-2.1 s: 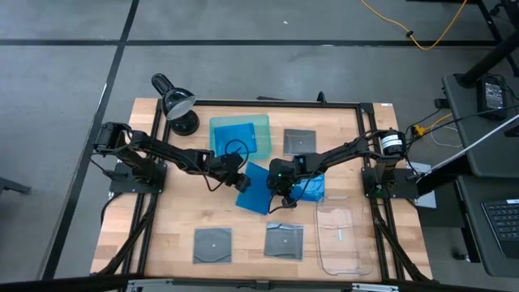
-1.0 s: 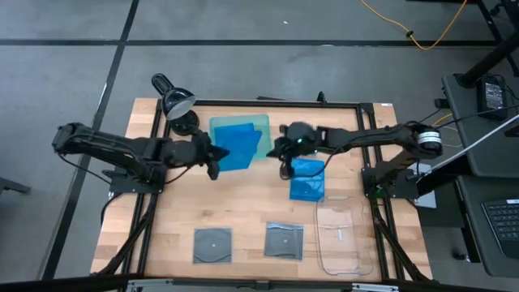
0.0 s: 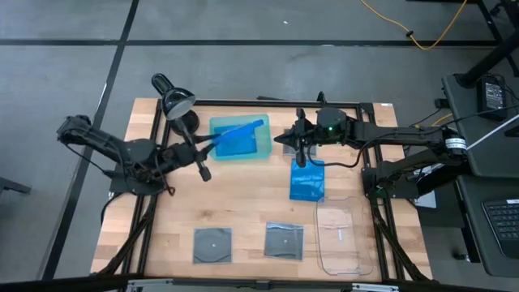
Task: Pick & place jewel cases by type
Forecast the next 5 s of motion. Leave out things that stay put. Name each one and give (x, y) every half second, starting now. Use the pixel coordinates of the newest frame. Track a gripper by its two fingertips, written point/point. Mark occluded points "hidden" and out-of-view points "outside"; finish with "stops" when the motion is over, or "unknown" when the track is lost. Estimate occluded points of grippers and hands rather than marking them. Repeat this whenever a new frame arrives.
blue plastic disc case: (236, 132) (234, 124) (241, 136) (239, 133) (217, 112) (222, 118) (230, 120) (251, 121) (230, 126) (230, 134) (232, 136)
robot's left gripper: (222, 135)/(223, 137) (223, 131)/(224, 132) (235, 145)/(235, 146) (231, 137)/(232, 138) (211, 121)/(212, 122) (217, 132)/(218, 132) (228, 134)/(229, 134) (244, 130)/(245, 130) (222, 128)/(223, 129) (226, 131)/(226, 132) (229, 130)/(229, 132)
robot's right gripper: (275, 139)/(275, 138) (275, 135)/(275, 134) (276, 132)/(276, 132) (276, 133)/(276, 132) (276, 133)/(276, 133) (276, 135)/(276, 134) (279, 134)/(279, 134) (291, 123)/(291, 123) stops

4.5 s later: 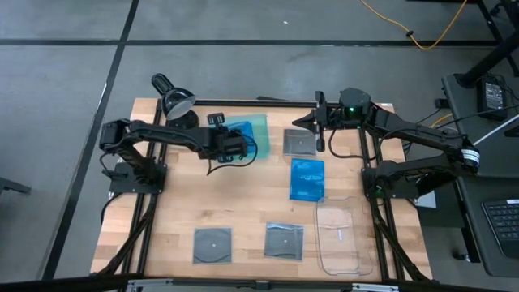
blue plastic disc case: (307, 180) (307, 180) (307, 180) (307, 180) (307, 180) (307, 180) (307, 180) (307, 180) (307, 180) (293, 181) (276, 181)
robot's left gripper: (226, 131)/(226, 132) (229, 130)/(229, 132) (230, 127)/(230, 128) (228, 125)/(228, 127) (227, 124)/(228, 134) (237, 107)/(241, 120) (242, 128)/(246, 135) (246, 155)/(246, 155) stops
robot's right gripper: (293, 123)/(293, 122) (293, 123)/(293, 122) (293, 123)/(293, 123) (293, 123)/(293, 123) (293, 124)/(293, 123) (294, 126)/(294, 126) (307, 152)/(307, 151) (326, 171)/(326, 171) (328, 176)/(328, 175) (320, 179)/(320, 178) (300, 176)/(300, 175)

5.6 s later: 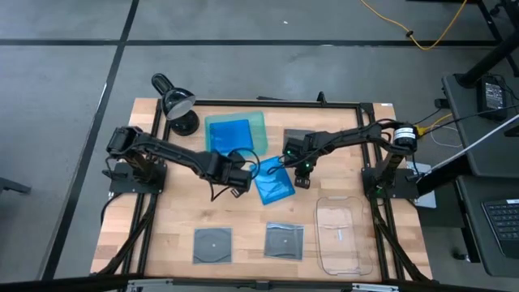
blue plastic disc case: (272, 181) (260, 183) (259, 183) (259, 183) (259, 183) (259, 183) (260, 184) (260, 185) (261, 182) stops
robot's left gripper: (232, 172)/(232, 172) (238, 176)/(238, 176) (237, 178)/(237, 179) (237, 183)/(244, 186) (234, 179)/(244, 182) (240, 183)/(249, 186) (244, 185)/(254, 187) (246, 185)/(255, 188) (247, 181)/(256, 184) (257, 178)/(265, 180) (255, 176)/(259, 177)
robot's right gripper: (297, 179)/(297, 179) (286, 186)/(286, 186) (287, 184)/(287, 184) (282, 181)/(282, 181) (281, 182)/(281, 182) (280, 183)/(280, 182) (278, 186)/(278, 185) stops

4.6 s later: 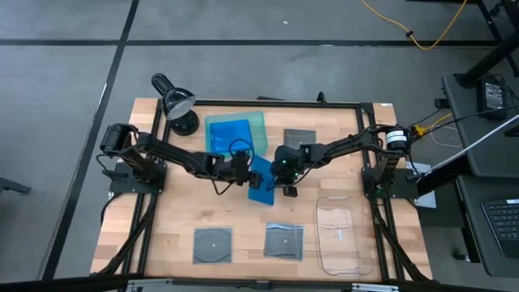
blue plastic disc case: (264, 180) (262, 179) (261, 178) (258, 165) (252, 151) (246, 137) (236, 129) (230, 126) (236, 132) (244, 138) (247, 139)
robot's left gripper: (255, 177)/(263, 180) (255, 176)/(258, 177) (257, 176)/(257, 176) (255, 165)/(256, 166) (242, 143)/(242, 144) (234, 141)/(234, 142) (224, 130)/(225, 132) (218, 126)/(218, 128) (232, 140)/(232, 140) (237, 145)/(237, 146) (236, 142)/(237, 144)
robot's right gripper: (276, 186)/(276, 186) (276, 186)/(276, 186) (277, 183)/(277, 182) (279, 174)/(279, 173) (278, 161)/(278, 161) (279, 152)/(279, 152) (279, 151)/(279, 151) (280, 149)/(280, 149) (284, 145)/(284, 145) stops

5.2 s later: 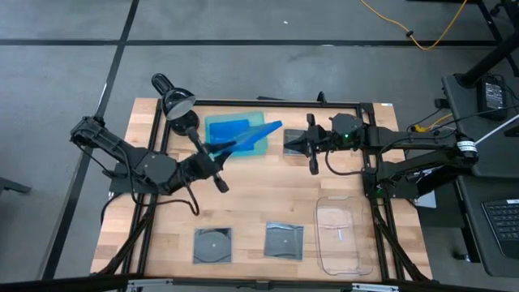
blue plastic disc case: (248, 139) (251, 161) (251, 172) (249, 165) (231, 148) (225, 145) (224, 139) (224, 149) (223, 170) (220, 165) (218, 140)
robot's left gripper: (236, 142)/(237, 144) (241, 163)/(242, 164) (242, 172)/(242, 172) (239, 165)/(240, 165) (224, 149)/(225, 149) (223, 149)/(224, 148) (219, 138)/(220, 138) (217, 144)/(218, 145) (219, 174)/(219, 175) (215, 168)/(215, 169) (217, 145)/(217, 146)
robot's right gripper: (285, 146)/(285, 146) (285, 147)/(285, 146) (286, 148)/(286, 147) (286, 149)/(286, 149) (287, 149)/(287, 149) (288, 142)/(288, 142) (288, 140)/(288, 139) stops

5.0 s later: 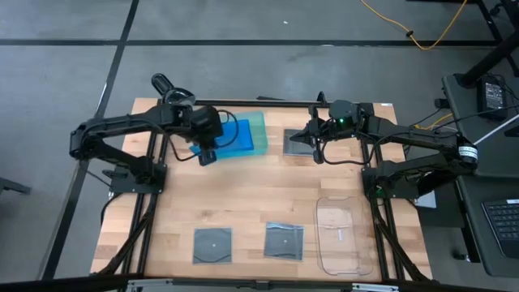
blue plastic disc case: (218, 140) (228, 136) (229, 136) stops
robot's left gripper: (217, 145)/(217, 146) (224, 122)/(224, 124) (231, 119)/(231, 120) (229, 125)/(229, 127) (228, 127)/(228, 128) (230, 129)/(231, 130) (231, 129)/(231, 131) (230, 133)/(231, 141) (235, 129)/(238, 142) (243, 121)/(246, 135) (250, 141)/(251, 145)

